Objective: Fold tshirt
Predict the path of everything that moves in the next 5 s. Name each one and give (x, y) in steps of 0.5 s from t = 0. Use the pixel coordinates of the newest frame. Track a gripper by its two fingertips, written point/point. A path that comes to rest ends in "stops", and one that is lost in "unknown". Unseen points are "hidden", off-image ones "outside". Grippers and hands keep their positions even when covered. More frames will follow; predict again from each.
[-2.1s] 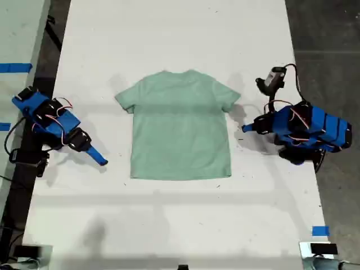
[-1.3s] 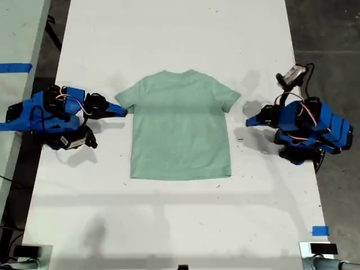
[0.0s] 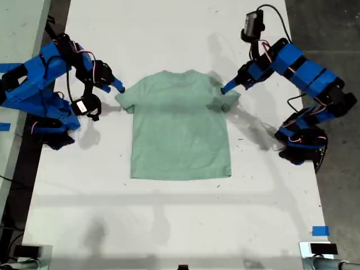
green t-shirt: (179, 125) (179, 125) (191, 120) (188, 122) (187, 123) (187, 123) (187, 123) (182, 121) (168, 114) (172, 118) (172, 118)
robot's left gripper: (111, 91)/(119, 90) (113, 91)/(121, 90) (114, 92)/(120, 91) (115, 92)/(121, 91) (116, 91)/(122, 91) (117, 92)/(131, 91) (127, 88)/(142, 88) (129, 91)/(131, 91) (138, 72)/(138, 72) (166, 86)/(173, 87) (155, 78)/(172, 80)
robot's right gripper: (245, 86)/(228, 90) (244, 95)/(229, 99) (243, 89)/(242, 90) (210, 89)/(209, 90) (202, 103)/(188, 110) (242, 73)/(230, 77) (247, 79)/(238, 81) (250, 81)/(243, 83) (250, 83)/(243, 85) (250, 86)/(243, 88) (246, 96)/(239, 98)

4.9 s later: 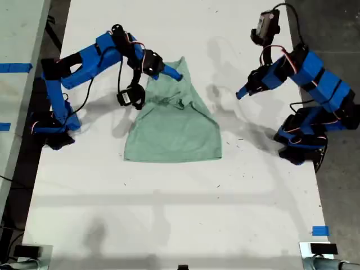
green t-shirt: (172, 118) (172, 118) (172, 118) (177, 118) (176, 121) (173, 123) (170, 125) stops
robot's left gripper: (160, 77)/(178, 79) (134, 111)/(144, 111) (132, 119)/(137, 120) (131, 120)/(136, 121) (130, 120)/(135, 121) (128, 120)/(133, 121) (126, 121)/(135, 122) (115, 123)/(125, 124) (126, 150)/(138, 153) (115, 137)/(115, 137) (117, 124)/(117, 124)
robot's right gripper: (249, 93)/(242, 94) (235, 117)/(225, 122) (229, 131)/(217, 136) (225, 137)/(224, 137) (228, 132)/(228, 132) (203, 147)/(203, 147) (203, 151)/(190, 159) (211, 141)/(199, 148) (214, 138)/(203, 145) (214, 140)/(202, 146) (213, 139)/(204, 144)

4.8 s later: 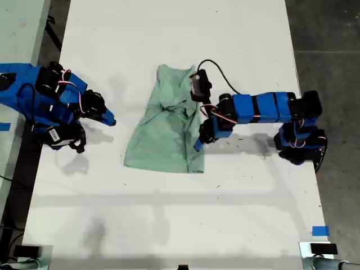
green t-shirt: (170, 125) (170, 125) (170, 125) (166, 124) (161, 124) (161, 122) (167, 122) stops
robot's left gripper: (113, 124)/(113, 124) (120, 128)/(120, 128) (119, 133)/(127, 134) (118, 143)/(136, 149) (123, 145)/(125, 145) (127, 138)/(127, 138) (147, 152)/(148, 153) (140, 140)/(157, 148) (121, 127)/(131, 129) (128, 141)/(143, 147) (135, 154)/(149, 162)
robot's right gripper: (212, 140)/(201, 146) (220, 136)/(215, 139) (220, 136)/(215, 138) (219, 136)/(215, 138) (222, 136)/(217, 138) (222, 137)/(218, 138) (223, 136)/(218, 138) (223, 135)/(219, 137) (220, 132)/(213, 135) (202, 151)/(185, 159) (197, 160)/(181, 169)

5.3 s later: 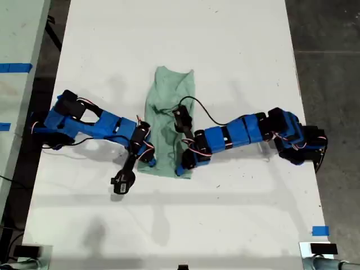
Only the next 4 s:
green t-shirt: (168, 124) (166, 129) (164, 126) (164, 113) (165, 111) stops
robot's left gripper: (137, 158)/(148, 164) (145, 171)/(145, 171) (150, 151)/(150, 151) (152, 113)/(153, 113) (129, 74)/(143, 69) (109, 67)/(120, 60) (117, 90)/(117, 90) (123, 121)/(126, 119) (119, 141)/(121, 140)
robot's right gripper: (197, 163)/(183, 171) (195, 168)/(195, 168) (184, 144)/(184, 144) (172, 106)/(172, 106) (195, 82)/(180, 85) (245, 75)/(232, 76) (253, 110)/(252, 110) (244, 129)/(242, 127) (244, 126)/(243, 127)

